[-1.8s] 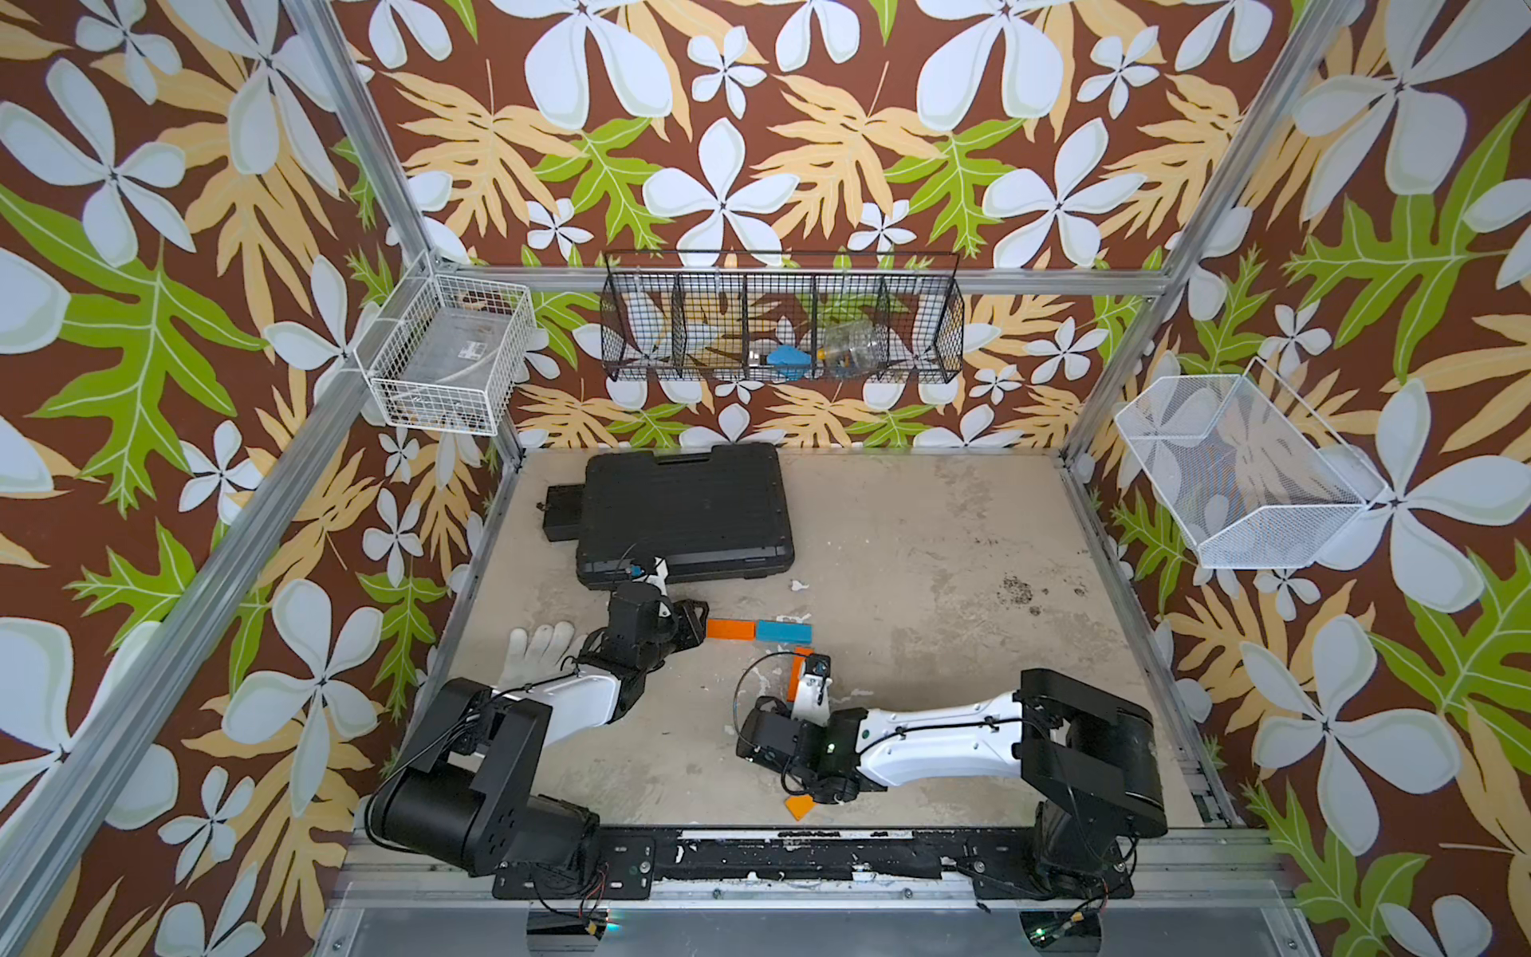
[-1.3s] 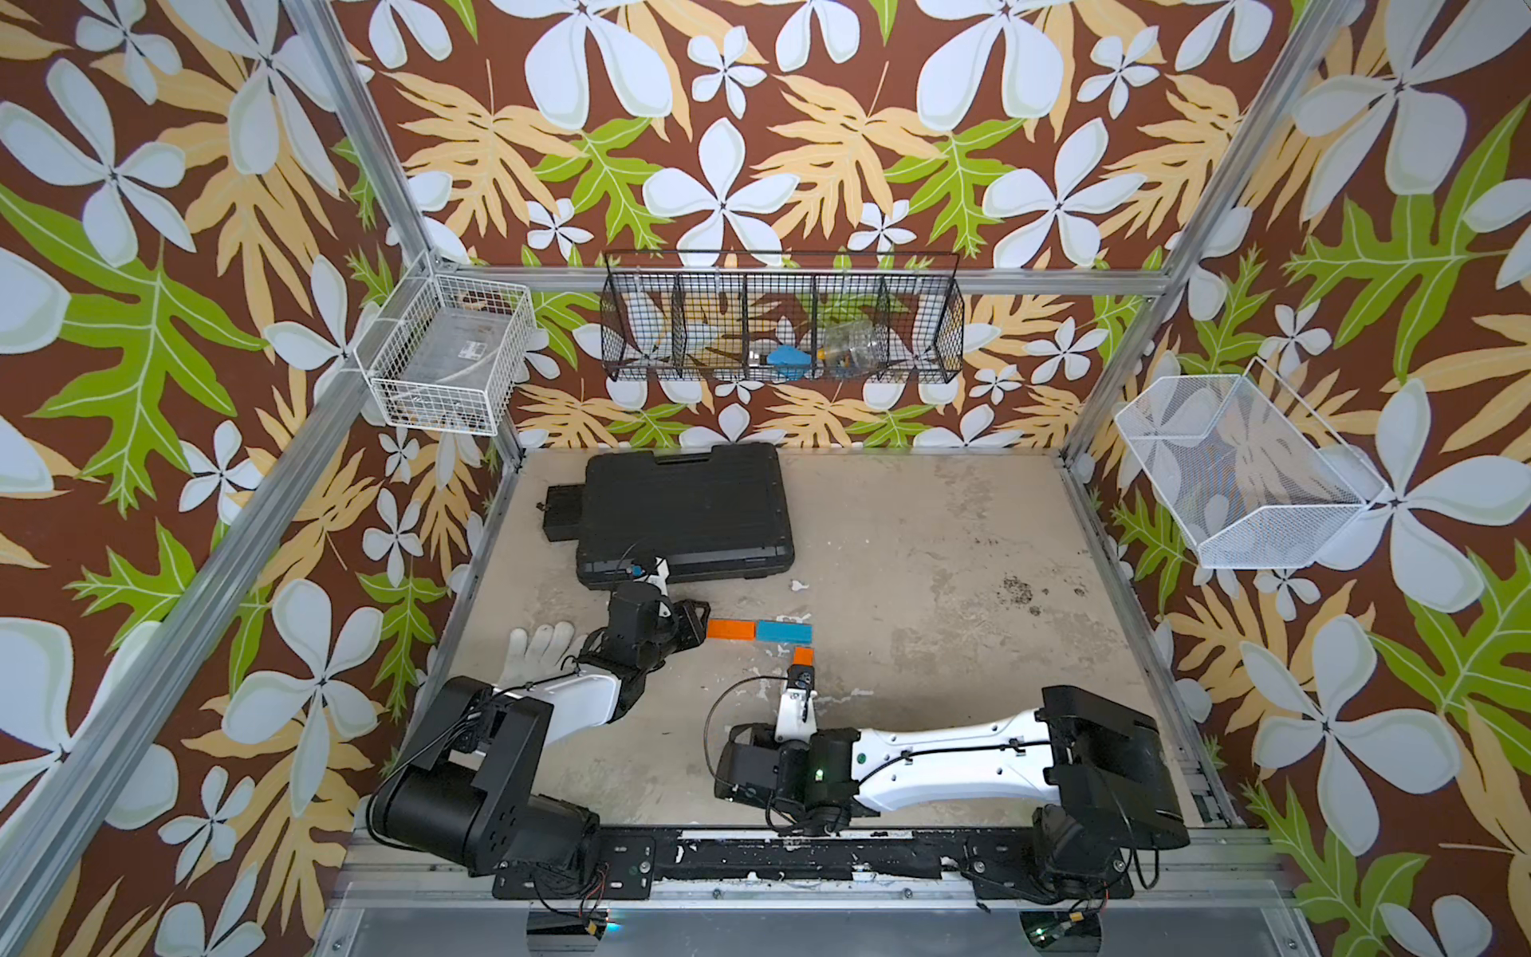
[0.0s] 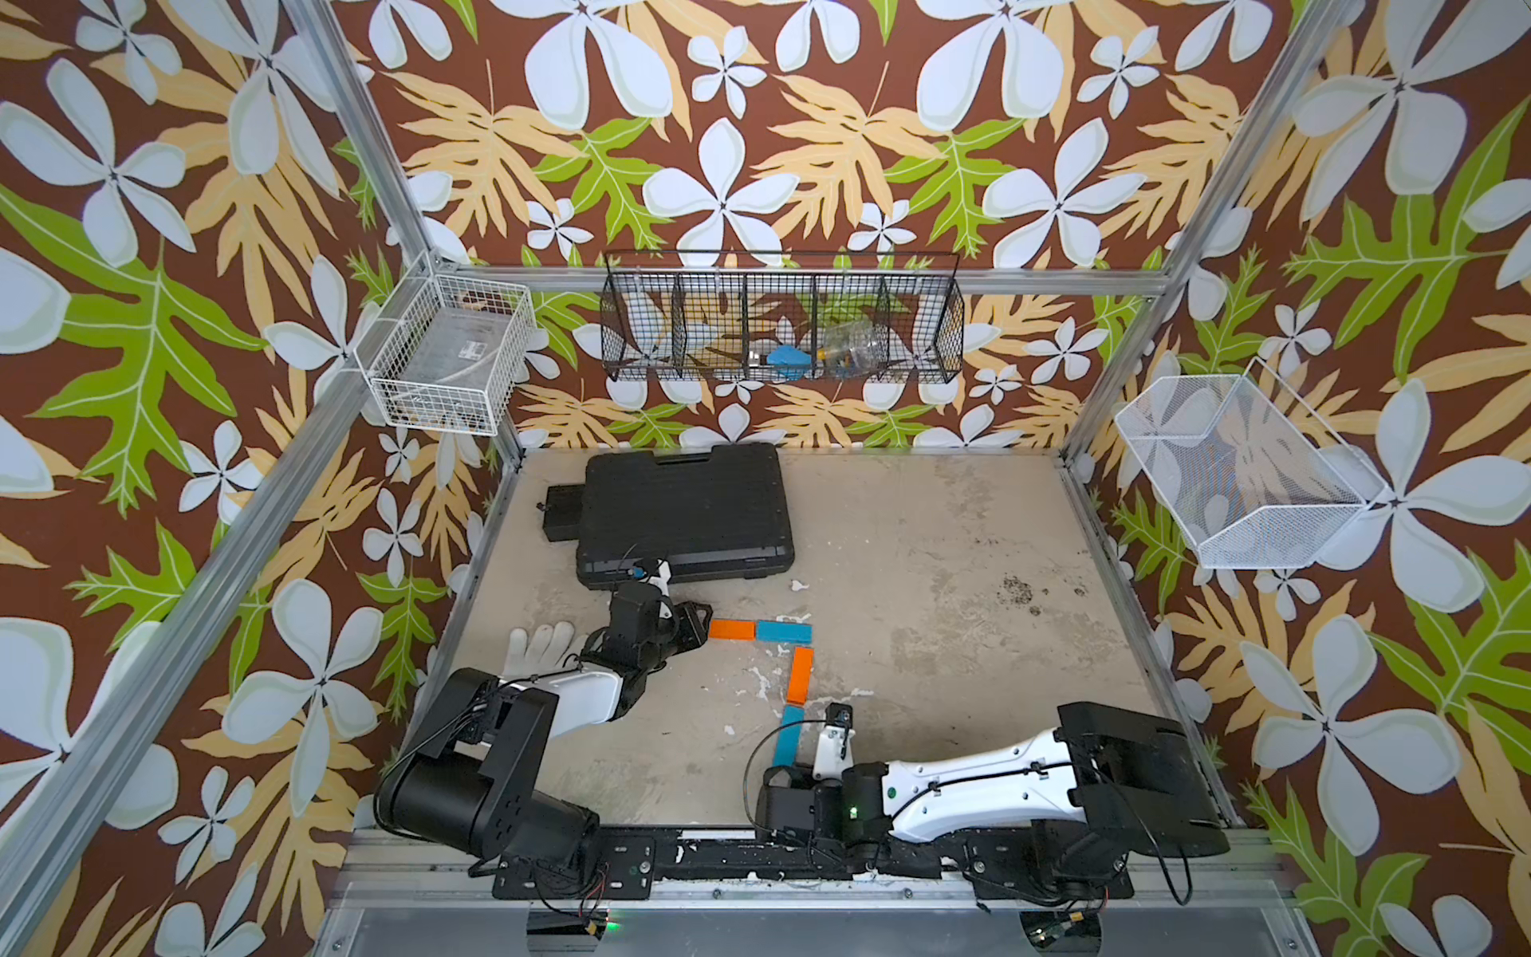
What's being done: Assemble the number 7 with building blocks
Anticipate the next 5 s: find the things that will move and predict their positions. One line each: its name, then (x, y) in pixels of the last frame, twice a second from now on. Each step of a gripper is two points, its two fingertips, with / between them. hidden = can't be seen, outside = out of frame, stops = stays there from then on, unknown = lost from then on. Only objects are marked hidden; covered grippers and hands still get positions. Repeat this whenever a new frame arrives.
robot's right gripper: (794, 778)/(826, 783) (775, 778)/(808, 781) (775, 779)/(807, 781) (774, 792)/(806, 794) (778, 792)/(809, 795) (775, 788)/(805, 792) (772, 790)/(802, 795) (773, 791)/(807, 795) (767, 788)/(800, 793) (775, 792)/(796, 795) (768, 801)/(790, 804)

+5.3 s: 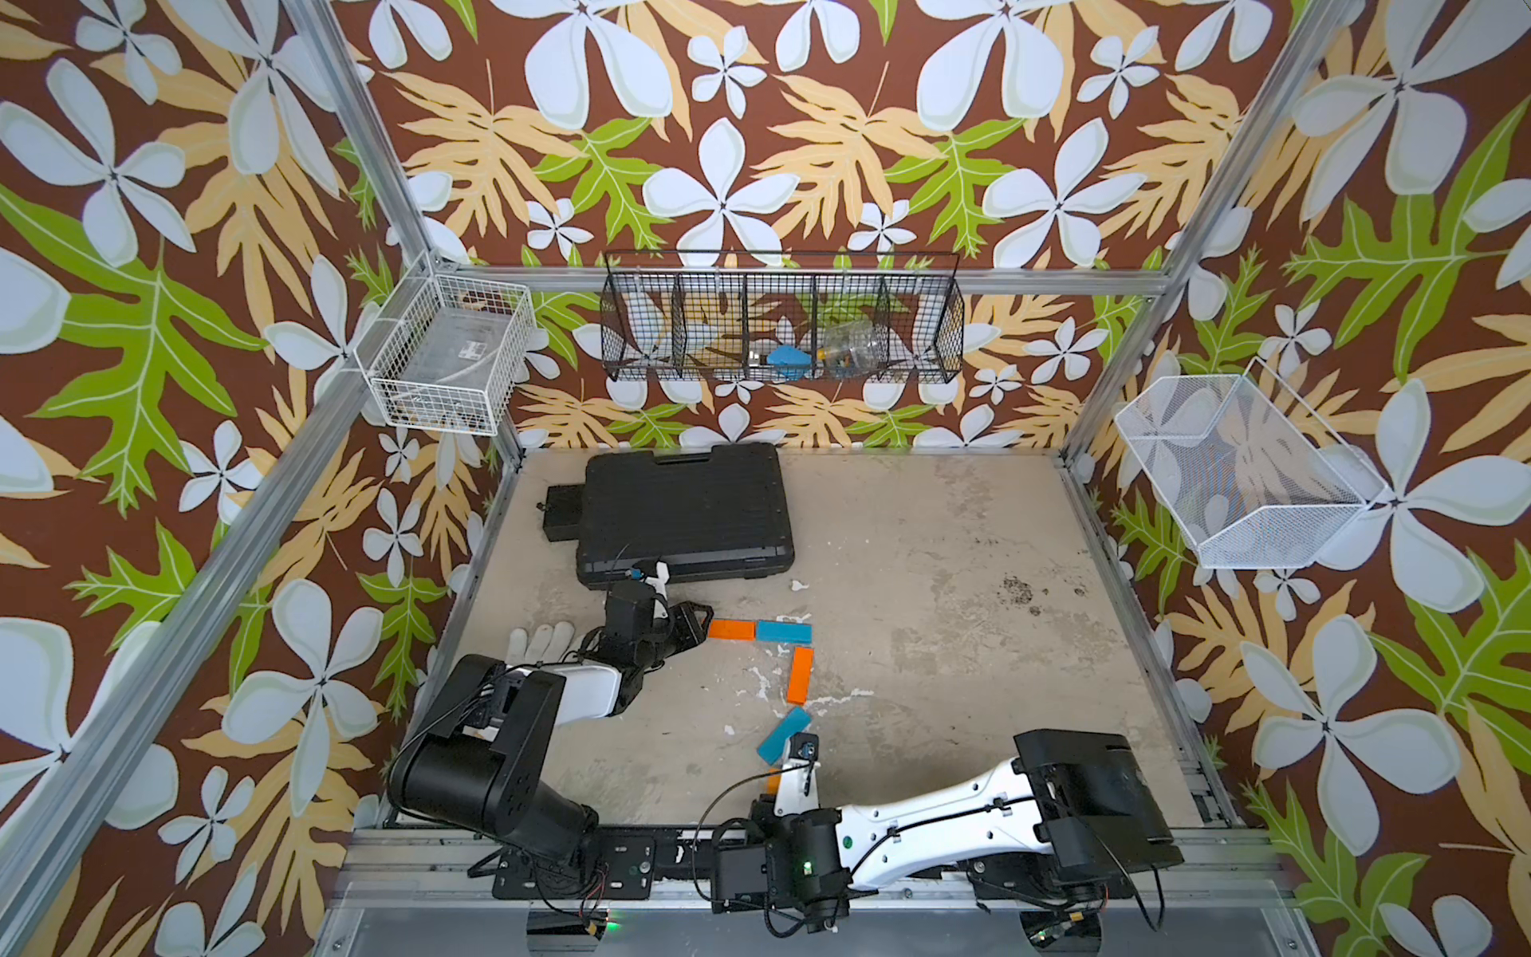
robot's right gripper: (763, 802)/(786, 806) (754, 803)/(776, 807) (748, 809)/(777, 815) (764, 731)/(796, 741) (775, 723)/(805, 732) (777, 723)/(805, 732) (782, 724)/(802, 730) (779, 721)/(803, 728) (744, 726)/(779, 731) (747, 731)/(785, 733) (766, 720)/(800, 724)

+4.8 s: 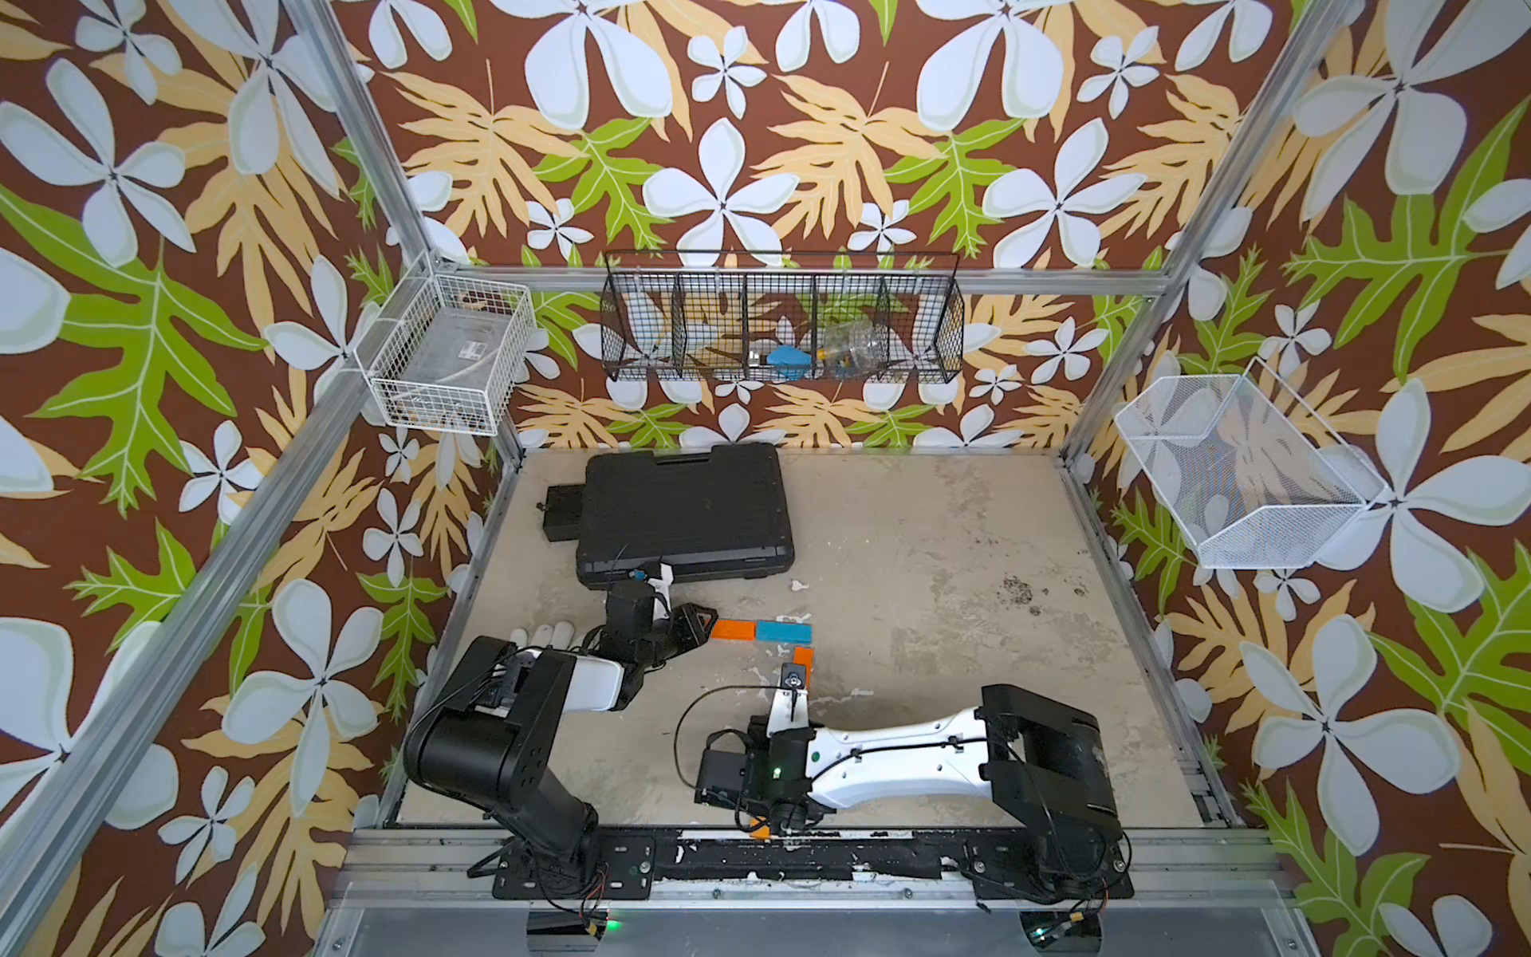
robot's right gripper: (767, 719)/(802, 723) (752, 725)/(785, 728) (770, 723)/(798, 726) (776, 722)/(798, 726) (757, 719)/(804, 727) (737, 704)/(789, 712) (739, 764)/(791, 768) (746, 796)/(794, 800) (755, 797)/(788, 799) (755, 809)/(778, 812) (760, 809)/(780, 813)

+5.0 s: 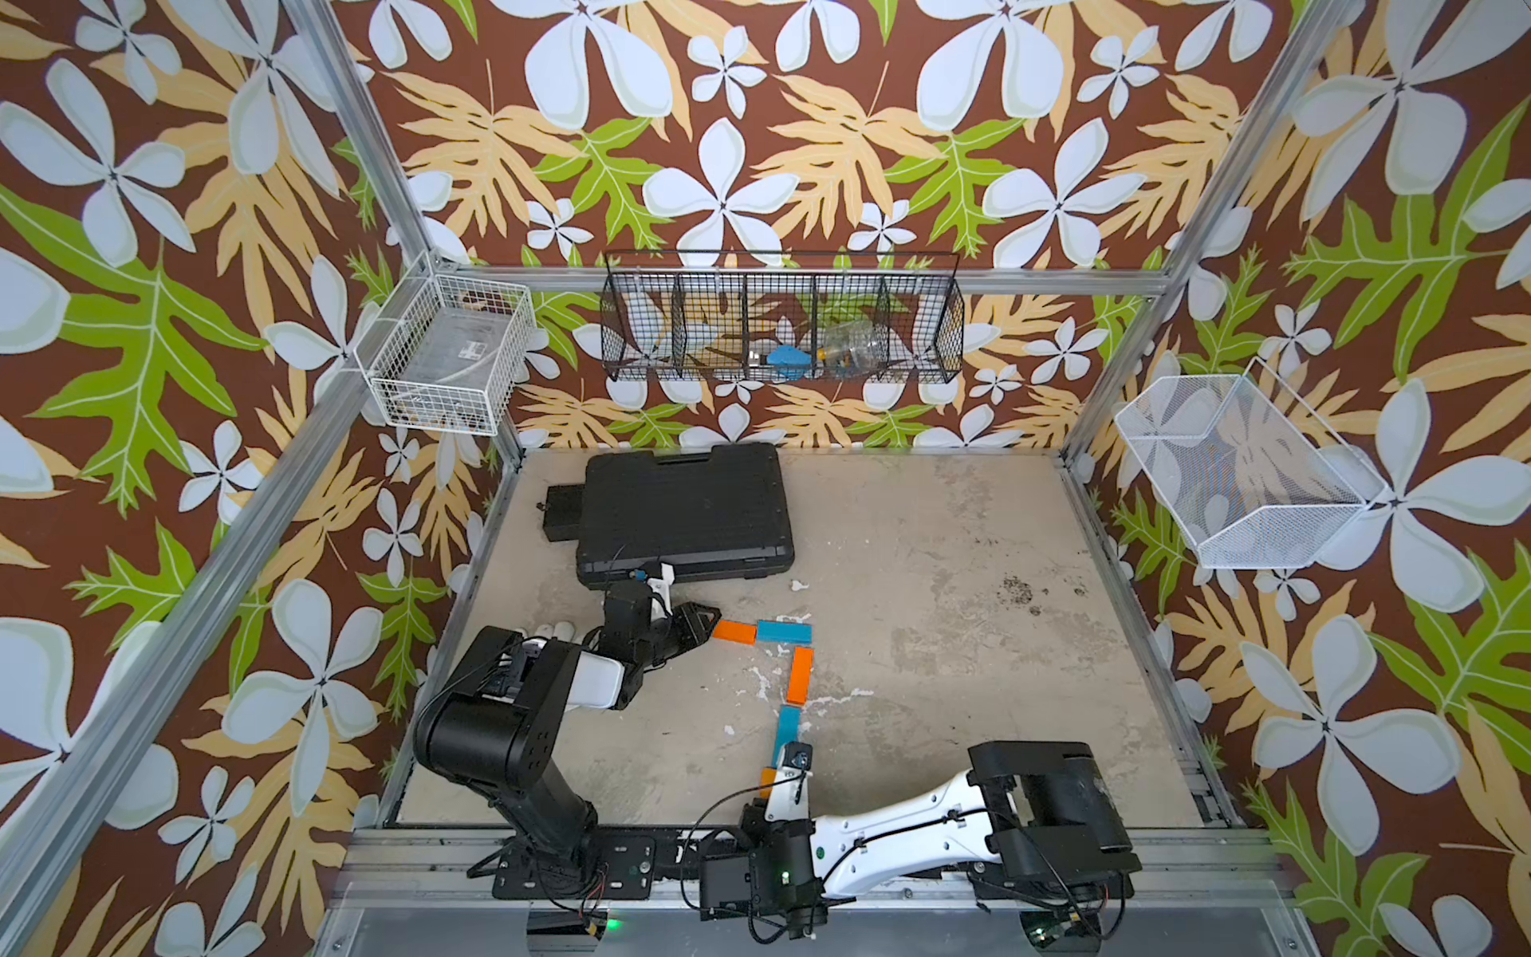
robot's right gripper: (760, 809)/(780, 813) (767, 814)/(788, 820) (761, 811)/(793, 820) (741, 805)/(785, 812) (754, 792)/(796, 796) (762, 797)/(798, 800) (771, 791)/(792, 793) stops

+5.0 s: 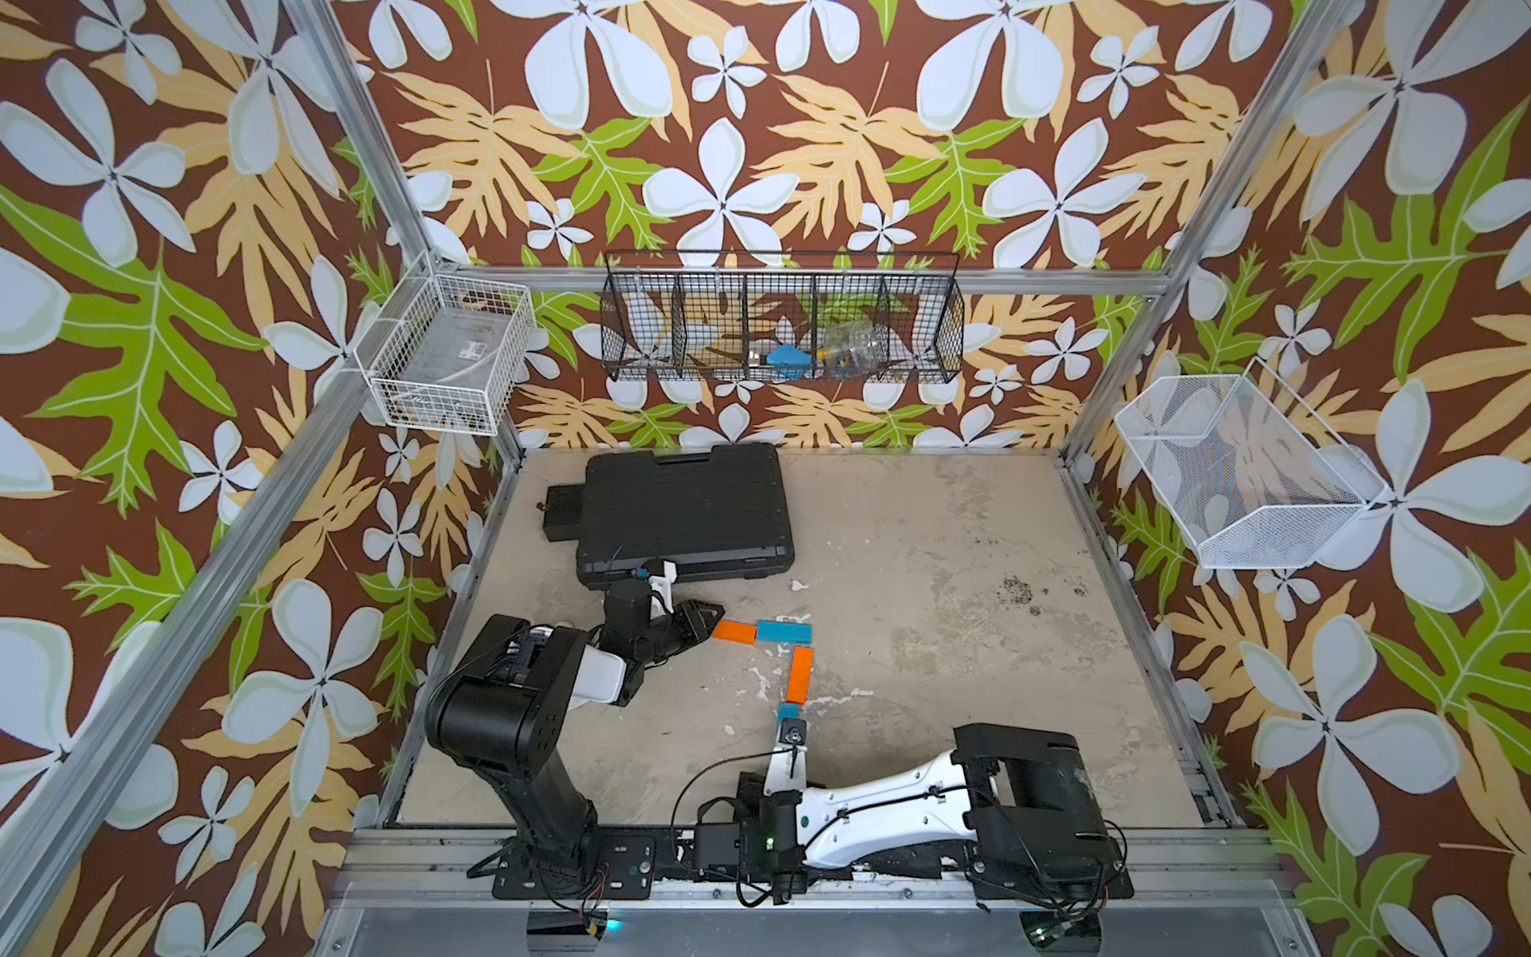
robot's left gripper: (712, 617)/(723, 611) (682, 603)/(703, 596) (610, 601)/(651, 587) (583, 610)/(622, 593) stops
robot's right gripper: (754, 779)/(801, 787) (799, 653)/(863, 661) (943, 583)/(1004, 586) (856, 637)/(876, 631) (799, 665)/(826, 660) (781, 669)/(810, 666) (785, 661)/(807, 660) (787, 656)/(807, 657) (790, 651)/(808, 653) (787, 646)/(807, 651) (784, 658)/(815, 664)

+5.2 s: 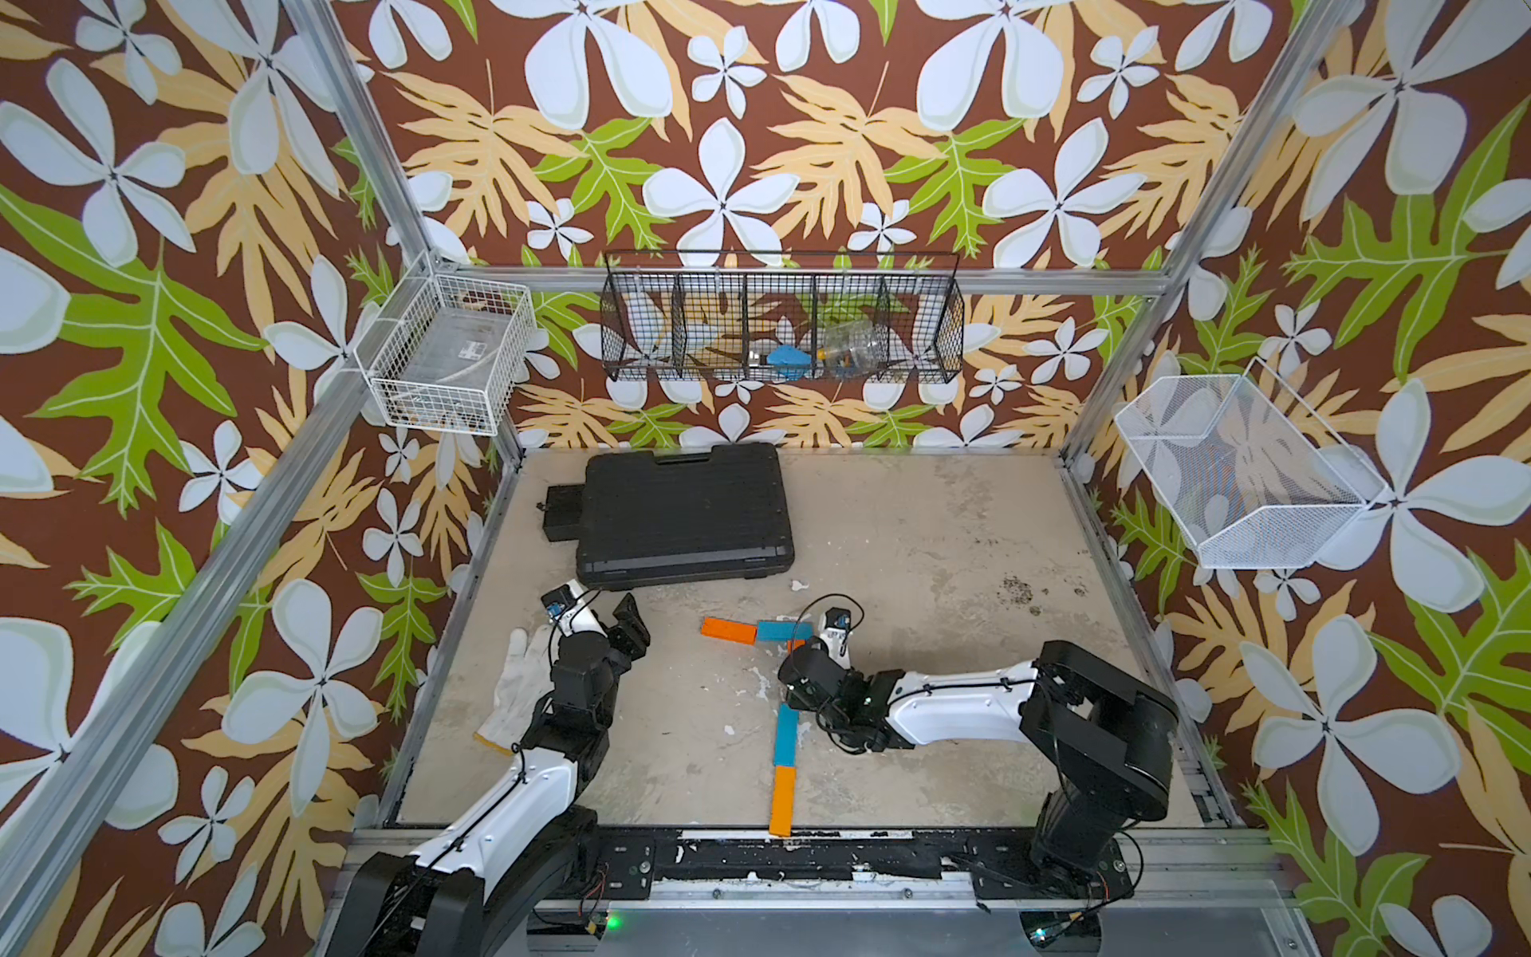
robot's right gripper: (792, 669)/(821, 674) (828, 672)/(853, 671) (815, 670)/(837, 668) (805, 682)/(825, 679) (813, 683)/(832, 681) (817, 668)/(836, 667) (814, 656)/(832, 655) (812, 653)/(829, 652) (832, 681)/(849, 680) (796, 752)/(815, 744) (772, 770)/(808, 754)

